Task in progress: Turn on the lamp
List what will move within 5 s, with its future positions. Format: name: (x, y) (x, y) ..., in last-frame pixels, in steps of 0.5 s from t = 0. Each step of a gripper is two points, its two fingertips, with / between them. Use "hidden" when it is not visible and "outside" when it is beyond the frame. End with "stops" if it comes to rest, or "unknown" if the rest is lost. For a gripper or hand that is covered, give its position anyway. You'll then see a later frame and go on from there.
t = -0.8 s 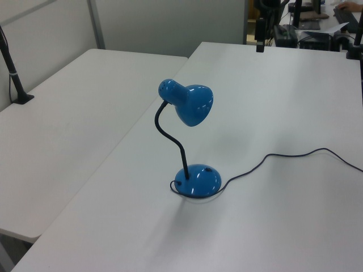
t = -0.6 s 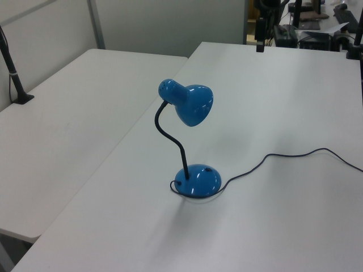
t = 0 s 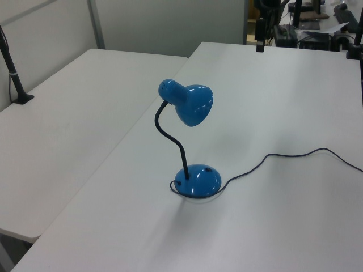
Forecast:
gripper: (268, 42)/(261, 54) (265, 50)/(263, 54) (264, 56)/(264, 56) (252, 79)/(252, 80) (237, 117)/(237, 117) (221, 147)/(221, 147) (213, 162)/(213, 162) (208, 164)/(208, 164) (206, 167)/(206, 167) stops

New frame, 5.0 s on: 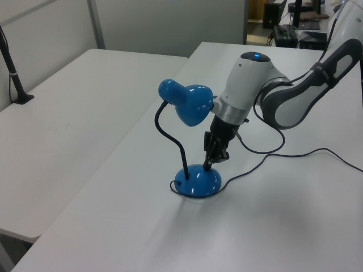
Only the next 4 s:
gripper: (204, 168)/(205, 169) (203, 169)/(203, 170) (204, 167)/(204, 167) (232, 145)/(232, 145) (255, 103)/(255, 103) (259, 66)/(258, 68) (263, 50)/(262, 51) (268, 48)/(263, 53) (272, 41)/(260, 54)

